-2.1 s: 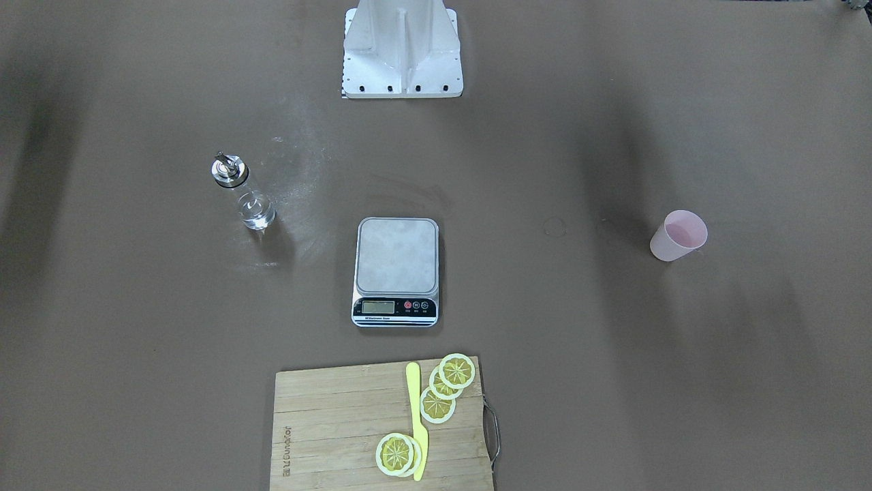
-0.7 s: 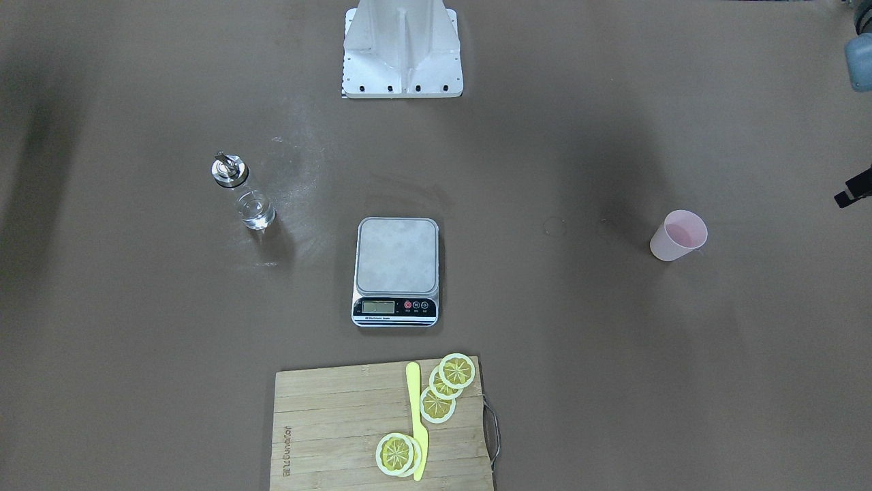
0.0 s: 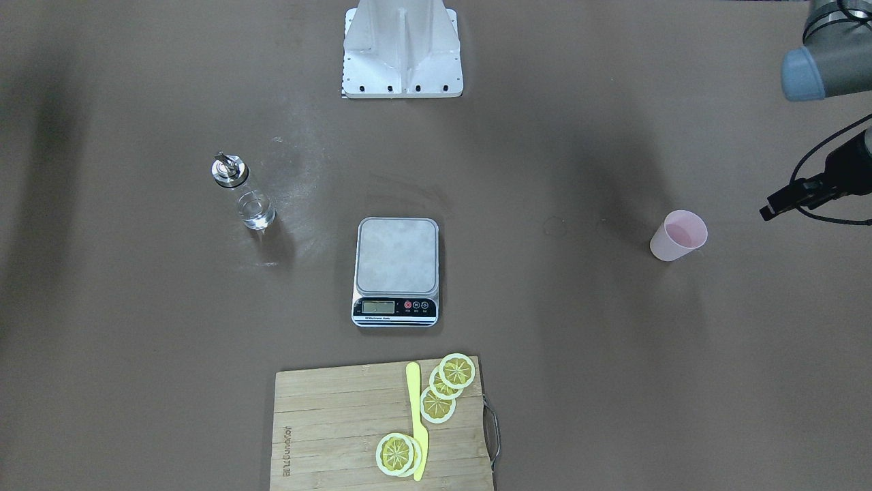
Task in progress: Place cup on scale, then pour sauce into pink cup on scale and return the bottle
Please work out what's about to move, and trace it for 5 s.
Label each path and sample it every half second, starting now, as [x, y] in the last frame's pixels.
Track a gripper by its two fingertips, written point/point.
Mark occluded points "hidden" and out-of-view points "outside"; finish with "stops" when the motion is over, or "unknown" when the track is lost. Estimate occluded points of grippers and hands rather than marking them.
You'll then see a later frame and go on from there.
pink plastic cup: [679, 235] [679, 235] [679, 235] [679, 235] [679, 235] [678, 235] [678, 236] [675, 235] [665, 233] [654, 230] [573, 228]
robot's left gripper: [802, 208]/[760, 217] [773, 212]/[732, 222] [760, 215]/[719, 227] [749, 218]/[708, 230] [734, 219]/[696, 229] [719, 220]/[687, 228] [707, 221]/[686, 226] [695, 231]/[690, 232] [690, 234]/[689, 234] [670, 226]/[669, 226] [591, 219]/[590, 220]
robot's right gripper: outside outside outside [89, 91]/[33, 87] [177, 87]/[121, 83] [231, 78]/[176, 79] [251, 111]/[198, 110] [264, 141]/[215, 142] [259, 150]/[209, 151] [276, 166]/[227, 170] [277, 172]/[228, 176]

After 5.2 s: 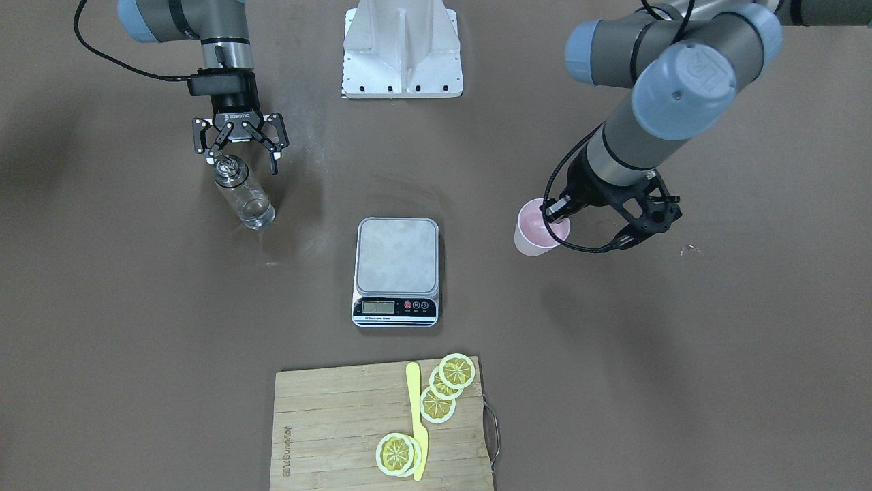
pink plastic cup: [541, 226] [490, 235] [439, 243] [397, 250] stops
glass bottle with metal spout: [244, 192] [244, 192] [244, 192] [244, 193] [244, 194] [234, 192] [214, 185] [194, 179] [189, 205] [202, 226] [223, 238]
robot's left gripper: [558, 218]/[556, 219] [486, 237]/[485, 237] [433, 241]/[432, 242] [410, 240]/[409, 241] [408, 241]/[406, 242] [417, 237]/[403, 245] [453, 215]/[406, 236] [534, 193]/[479, 201] [644, 208]/[585, 212] [771, 217]/[710, 220] outside/[842, 199]
robot's right gripper: [274, 175]/[224, 179] [261, 187]/[210, 189] [262, 191]/[210, 193] [270, 197]/[219, 201] [278, 199]/[227, 204] [273, 201]/[222, 206] [260, 201]/[222, 205] [222, 193]/[177, 195] [209, 214]/[161, 211] [220, 254]/[176, 252] [233, 264]/[198, 264]

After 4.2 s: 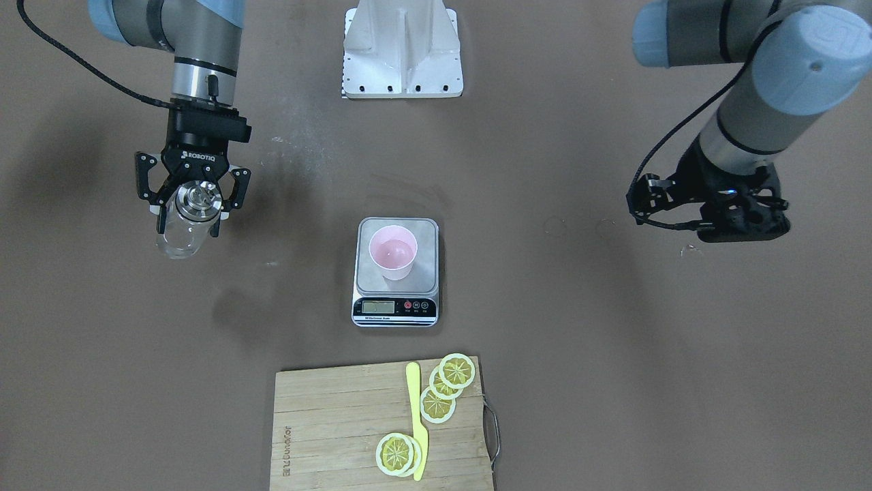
glass bottle with metal spout: [189, 220] [211, 231] [232, 243] [253, 255] [268, 254] [282, 252] [290, 252] stops
robot's left gripper: [697, 217]/[636, 219] [830, 211]/[767, 213] outside outside outside stops
robot's right gripper: [212, 233]/[165, 230] [226, 261]/[186, 260] [238, 263]/[208, 262] [267, 267]/[245, 268] [286, 254]/[270, 254] [289, 258]/[278, 259] [295, 261]/[289, 263] [294, 262]/[294, 265] [290, 265]/[292, 269] [285, 268]/[284, 271] [304, 267]/[290, 267]

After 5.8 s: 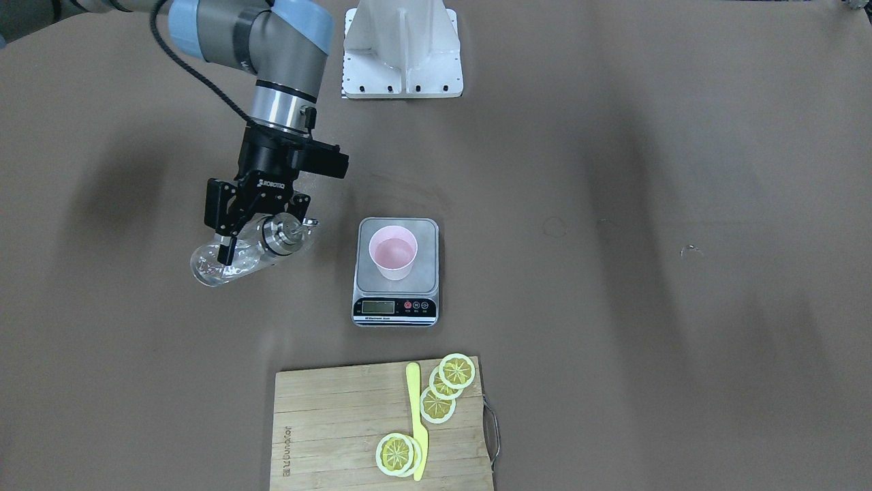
glass bottle with metal spout: [253, 250] [179, 253] [128, 258] [129, 266] [130, 274] [131, 281] [133, 282] [136, 281] [140, 279] stops
robot's right gripper: [268, 262]/[229, 262] [189, 269]/[137, 268] [149, 275]/[99, 273] [143, 286]/[99, 282] [147, 294]/[107, 291] [151, 296]/[111, 294] [154, 296]/[115, 293] [156, 295]/[116, 293] [160, 293]/[119, 291] [170, 287]/[114, 285] [175, 279]/[120, 277]

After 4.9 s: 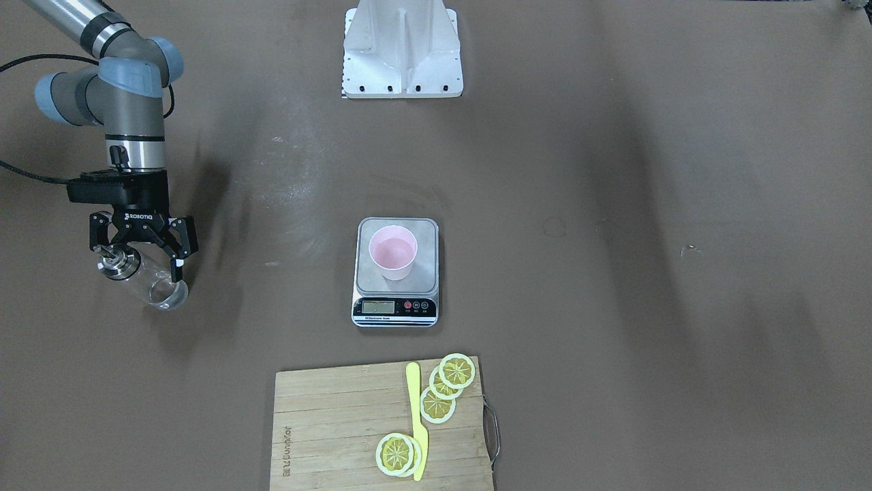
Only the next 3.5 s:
robot's right gripper: [175, 282]/[120, 280] [166, 259]/[110, 257] [163, 215]/[105, 213] [129, 169]/[67, 167] [24, 167]/outside outside outside outside

